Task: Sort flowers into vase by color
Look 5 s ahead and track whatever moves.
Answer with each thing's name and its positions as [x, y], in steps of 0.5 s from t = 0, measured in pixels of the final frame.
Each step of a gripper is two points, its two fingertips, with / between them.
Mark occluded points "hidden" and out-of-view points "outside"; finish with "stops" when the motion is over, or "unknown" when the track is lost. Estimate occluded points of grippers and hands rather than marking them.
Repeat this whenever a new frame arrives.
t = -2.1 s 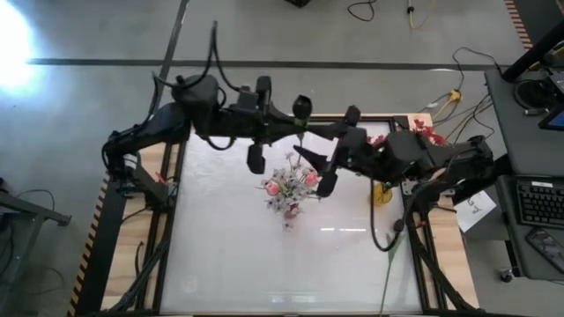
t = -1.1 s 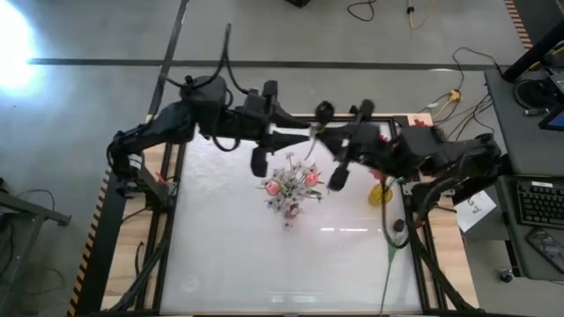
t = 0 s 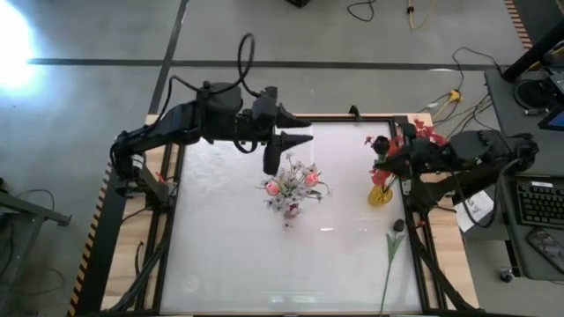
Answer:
black tulip with green stem: [379, 163] [403, 158] [397, 159] [393, 164] [390, 173] stops
robot's left gripper: [310, 126]/[311, 138] [308, 110]/[312, 120] [320, 116]/[325, 125] [321, 116]/[325, 125] [304, 114]/[308, 123] [291, 124]/[295, 134] [275, 119]/[278, 130] [269, 115]/[272, 126] stops
robot's right gripper: [374, 163]/[374, 163] [391, 160]/[391, 160] [388, 159]/[388, 159] [386, 164]/[386, 164] [383, 173]/[385, 164] [399, 184]/[403, 171] [398, 207]/[404, 197] [399, 232]/[406, 223] [398, 248]/[410, 245] [393, 245]/[401, 244] [390, 243]/[392, 243]

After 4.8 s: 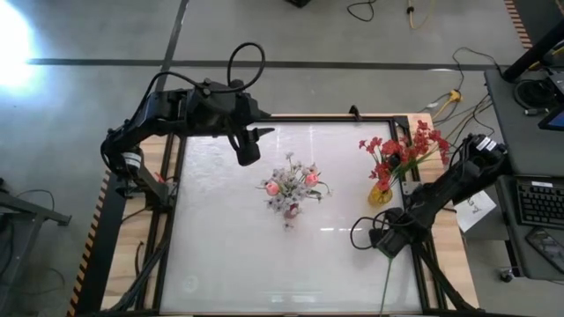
black tulip with green stem: [390, 262] [382, 255] [380, 200] [385, 176] [385, 173] [381, 181] stops
robot's left gripper: [269, 117]/[272, 128] [269, 117]/[272, 128] [270, 116]/[273, 127] [268, 111]/[272, 121] [268, 111]/[272, 121] [259, 114]/[263, 124] [248, 118]/[250, 129] [264, 127]/[266, 137] [244, 126]/[246, 136] [210, 117]/[215, 123] [220, 139]/[224, 146]
robot's right gripper: [391, 244]/[396, 243] [379, 245]/[379, 245] [372, 185]/[372, 185] [381, 160]/[381, 160] [381, 162]/[381, 162] [377, 178]/[378, 176] [389, 182]/[390, 171] [395, 201]/[391, 192] [403, 222]/[402, 221] [404, 231]/[403, 230] [409, 233]/[408, 233]

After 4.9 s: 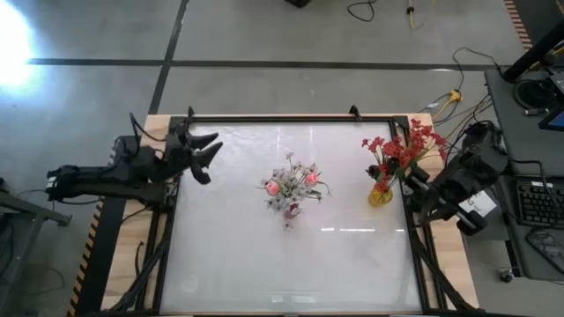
robot's left gripper: [219, 135]/[222, 142] [226, 154]/[228, 161] [224, 159]/[226, 167] [226, 164]/[229, 172] [226, 172]/[228, 179] [224, 183]/[224, 191] [227, 186]/[226, 194] stops
robot's right gripper: [410, 233]/[410, 232] [408, 240]/[408, 240] [401, 241]/[400, 241] [380, 240]/[380, 239] [369, 234]/[369, 234] [371, 239]/[371, 239] [371, 239]/[371, 239] [372, 239]/[372, 239] [372, 239]/[372, 239] [365, 230]/[365, 229] [364, 228]/[364, 228]

